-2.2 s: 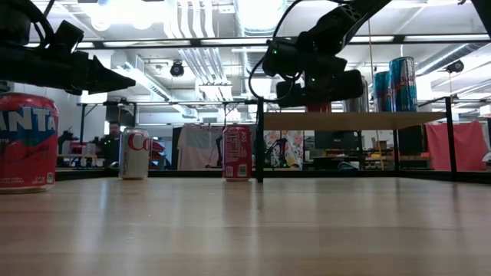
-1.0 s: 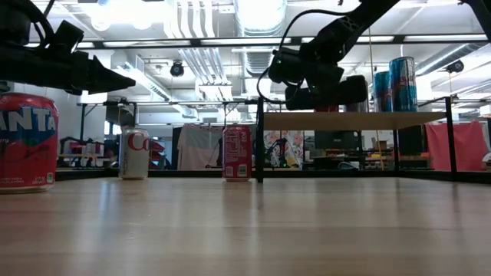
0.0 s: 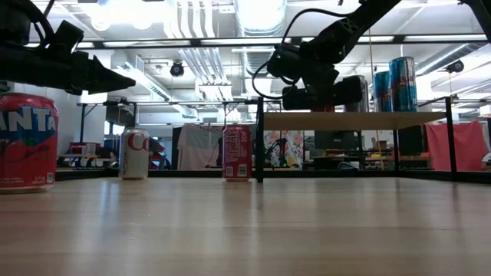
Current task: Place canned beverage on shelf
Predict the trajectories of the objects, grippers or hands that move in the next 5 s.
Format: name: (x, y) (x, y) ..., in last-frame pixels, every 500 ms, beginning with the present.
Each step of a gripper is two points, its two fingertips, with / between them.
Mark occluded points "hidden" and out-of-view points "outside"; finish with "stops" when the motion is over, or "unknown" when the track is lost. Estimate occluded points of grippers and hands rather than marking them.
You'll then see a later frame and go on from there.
robot's right gripper: (315, 110)/(337, 109) (310, 113)/(336, 110) (308, 111)/(335, 108) (311, 107)/(338, 103) (311, 106)/(339, 104) (316, 113)/(347, 111) (326, 109)/(363, 116) (323, 97)/(364, 113) (300, 62)/(330, 80) (315, 29)/(330, 56) (348, 70)/(358, 91)

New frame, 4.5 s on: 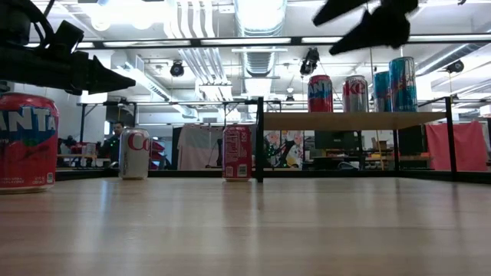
robot's left gripper: (128, 87)/(135, 86) (128, 87)/(135, 86) (128, 87)/(135, 86) (128, 87)/(135, 86) (128, 87)/(135, 86) (128, 87)/(135, 86) (128, 87)/(135, 86) (128, 87)/(135, 86) (127, 81)/(136, 73) (127, 70)/(140, 55) (173, 68)/(190, 63)
robot's right gripper: (315, 29)/(330, 56) (348, 70)/(358, 91) (371, 80)/(376, 100) (374, 91)/(378, 111) (379, 92)/(377, 109) stops

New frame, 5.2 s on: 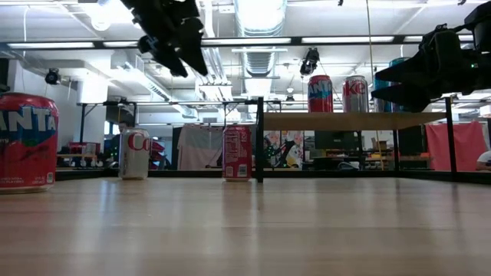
robot's left gripper: (189, 76)/(207, 76) (203, 79)/(218, 74) (210, 89)/(226, 87) (208, 86)/(222, 85) (209, 86)/(224, 85) (210, 85)/(224, 84) (214, 84)/(226, 84) (200, 97)/(204, 94) (224, 101)/(220, 98) (237, 114)/(235, 112) (243, 124)/(242, 121)

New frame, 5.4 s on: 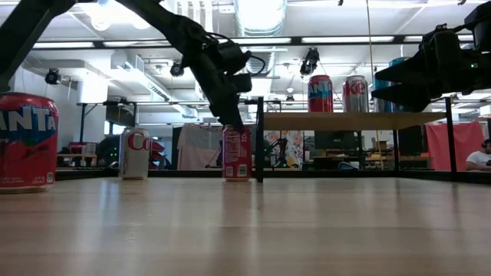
red Coca-Cola can: (237, 153) (237, 153) (226, 152) (219, 142) (235, 123) (229, 104) (240, 142) (246, 145) stops
robot's left gripper: (243, 138)/(244, 135) (241, 141)/(247, 136) (231, 143)/(236, 139) (228, 130)/(223, 120) (247, 104)/(233, 97) (248, 89)/(220, 75) (254, 133)/(232, 130) (263, 123)/(243, 123) (264, 122)/(238, 126) (268, 97)/(265, 93) (243, 119)/(272, 107)

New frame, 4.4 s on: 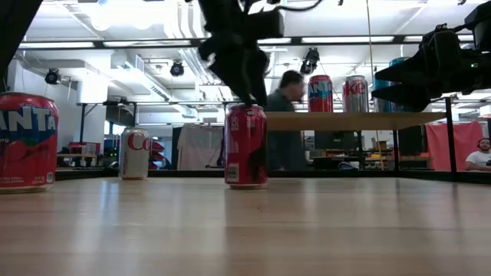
red Coca-Cola can: (246, 146) (246, 146) (247, 146) (249, 145) (249, 145) (243, 143) (236, 141) (231, 141) (229, 142) (227, 143) (233, 142)
robot's left gripper: (266, 104)/(252, 106) (245, 112)/(270, 99) (238, 128)/(271, 117) (242, 127)/(263, 119) (263, 116)/(250, 113) (252, 114)/(226, 110) (251, 107)/(211, 106) (248, 110)/(206, 113) (244, 111)/(203, 116) (240, 115)/(198, 120) (245, 109)/(202, 116)

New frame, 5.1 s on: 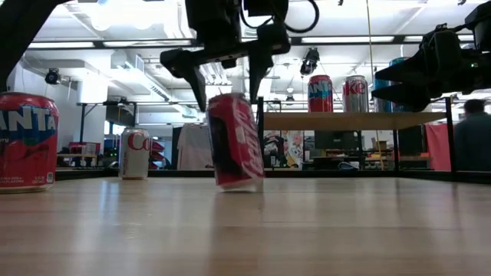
red Coca-Cola can: (235, 142) (242, 144) (242, 144) (242, 144) (240, 144) (233, 143) (232, 142) (200, 143) (200, 144) (208, 145) (213, 146)
robot's left gripper: (250, 105)/(205, 113) (282, 94)/(228, 99) (278, 96)/(244, 76) (259, 126)/(227, 111) (263, 127)/(232, 113) (253, 125)/(233, 111) (252, 122)/(212, 115) (222, 124)/(180, 115) (217, 129)/(178, 123) (232, 124)/(192, 120) (229, 126)/(189, 121)

